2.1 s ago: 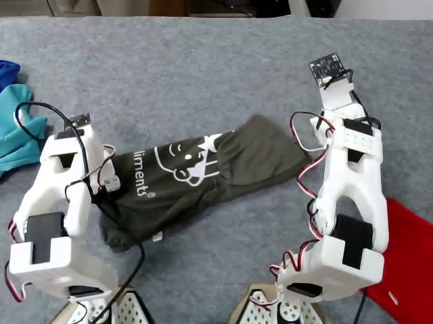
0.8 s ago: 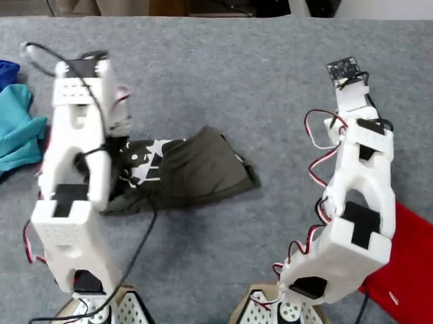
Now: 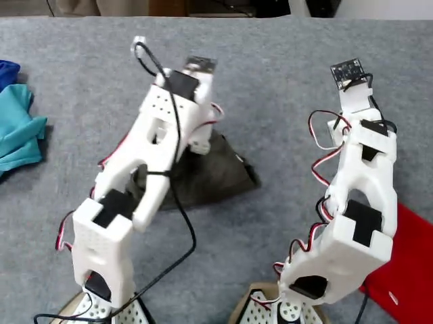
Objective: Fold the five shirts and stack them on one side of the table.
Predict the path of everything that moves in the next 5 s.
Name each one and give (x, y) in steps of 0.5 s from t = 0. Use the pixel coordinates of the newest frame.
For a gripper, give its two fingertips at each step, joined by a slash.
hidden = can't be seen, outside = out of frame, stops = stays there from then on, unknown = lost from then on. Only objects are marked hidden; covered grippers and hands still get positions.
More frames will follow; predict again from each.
olive green printed shirt: (188, 170) (192, 171) (193, 170) (196, 171) stops
left gripper: (187, 151)/(192, 153) (211, 156)/(215, 158) (217, 150)/(222, 152) (224, 155)/(229, 157) (226, 154)/(239, 159) (151, 116)/(170, 119) (89, 128)/(110, 129) (83, 137)/(102, 136) (76, 145)/(94, 142) stops
right gripper: (347, 146)/(339, 148) (347, 146)/(339, 148) (347, 147)/(338, 149) (346, 147)/(338, 149) (346, 147)/(338, 149) (340, 143)/(332, 146) (262, 126)/(256, 132) (230, 136)/(224, 141) (198, 146)/(193, 151) (205, 156)/(200, 160) (225, 165)/(220, 169)

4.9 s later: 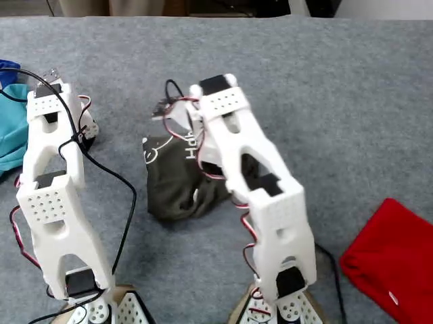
left gripper: (74, 146)/(92, 144) (74, 146)/(92, 144) (74, 146)/(92, 144) (74, 146)/(92, 144) (74, 146)/(92, 144) (74, 146)/(92, 144) (85, 128)/(105, 127) (117, 145)/(135, 146) (135, 158)/(152, 160) (129, 166)/(146, 165) (132, 155)/(149, 154)
right gripper: (219, 163)/(214, 167) (244, 180)/(239, 184) (229, 163)/(224, 167) (215, 156)/(210, 160) (228, 175)/(224, 179) (250, 196)/(246, 200) (245, 140)/(240, 144) (242, 134)/(237, 138) (237, 137)/(233, 141) (234, 134)/(229, 138) (236, 132)/(231, 136)

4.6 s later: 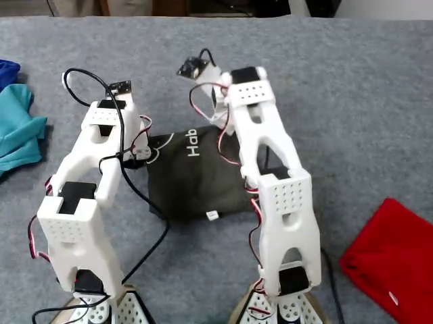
left gripper: (128, 167)/(144, 166) (133, 151)/(150, 151) (138, 140)/(155, 139) (142, 148)/(158, 146) (145, 162)/(161, 162) (147, 177)/(164, 178) (149, 189)/(166, 191) (148, 189)/(164, 191) (149, 171)/(166, 173) (139, 153)/(155, 154) (139, 149)/(154, 150)
right gripper: (233, 132)/(229, 136) (236, 132)/(231, 136) (240, 136)/(235, 141) (249, 155)/(244, 159) (252, 164)/(248, 168) (256, 173)/(251, 177) (257, 182)/(253, 186) (254, 185)/(249, 189) (261, 170)/(256, 174) (238, 180)/(233, 184) (244, 186)/(239, 190)

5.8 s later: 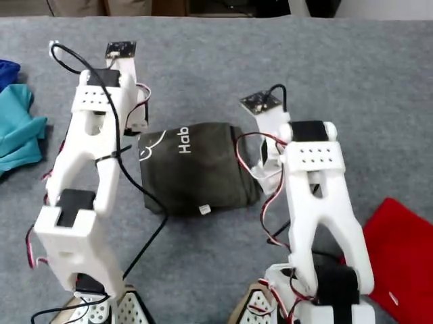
olive green printed shirt: (198, 169) (198, 169) (198, 169) (198, 169) (200, 168) (204, 165) (217, 165) (278, 191) (349, 224) (396, 247) (407, 256)
left gripper: (122, 131)/(141, 132) (102, 156)/(122, 157) (91, 173)/(111, 172) (88, 173)/(108, 171) (87, 173)/(108, 171) (86, 173)/(106, 171) (106, 171)/(130, 169) (109, 171)/(134, 170) (107, 173)/(132, 173) stops
right gripper: (274, 176)/(268, 180) (269, 188)/(253, 191) (245, 188)/(220, 181) (236, 187)/(211, 174) (235, 190)/(218, 180) (240, 187)/(234, 182) (253, 181)/(249, 178) (311, 211)/(307, 207) (379, 250)/(376, 245) (419, 273)/(417, 268) outside

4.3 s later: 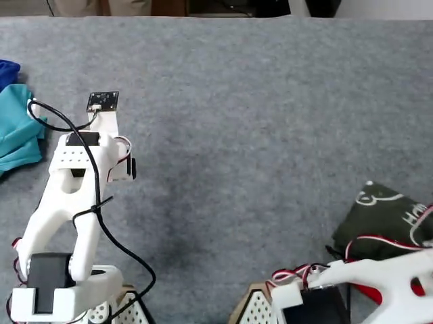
olive green printed shirt: (392, 243) (403, 252) (413, 261) (417, 265) stops
teal shirt: (12, 132) (12, 132) (12, 132) (12, 132) (12, 132) (12, 133) (56, 135) (120, 149) (142, 166) (143, 166) (150, 164)
left gripper: (106, 173)/(131, 174) (105, 173)/(130, 174) (104, 173)/(129, 174) (64, 166)/(93, 161) outside outside outside (120, 129)/(132, 131) (91, 151)/(120, 151) (0, 191)/(8, 172) (2, 212)/(16, 194)
right gripper: (419, 273)/(417, 268) outside outside (406, 217)/(386, 195) (332, 181)/(310, 165) (312, 172)/(291, 158) (312, 172)/(291, 158) (313, 172)/(291, 158) (296, 166)/(272, 155) (222, 142)/(194, 139) (220, 135)/(202, 134)

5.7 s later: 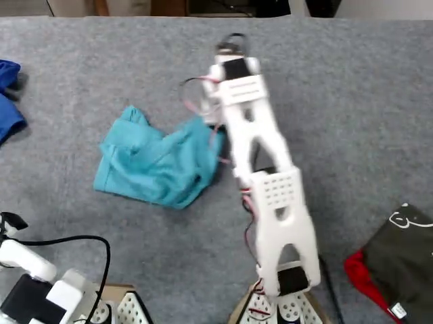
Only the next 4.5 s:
teal shirt: (159, 161) (198, 157) (227, 159) (227, 159) (227, 159) (228, 158) (233, 153) (237, 148) (241, 142) (244, 138)
left gripper: (3, 243)/(27, 225) (14, 234)/(39, 218) (49, 200)/(79, 190) (121, 178)/(151, 176) (143, 195)/(163, 198) (141, 209)/(152, 212) (141, 213)/(146, 214) (131, 182)/(139, 182) (145, 157)/(152, 156) (156, 136)/(162, 134)
right gripper: (219, 126)/(213, 127) (303, 143)/(298, 142) (347, 151)/(338, 146) (355, 123)/(335, 118) (263, 108)/(240, 107) (218, 120)/(203, 122) (264, 100)/(258, 99) (309, 97)/(303, 95) stops

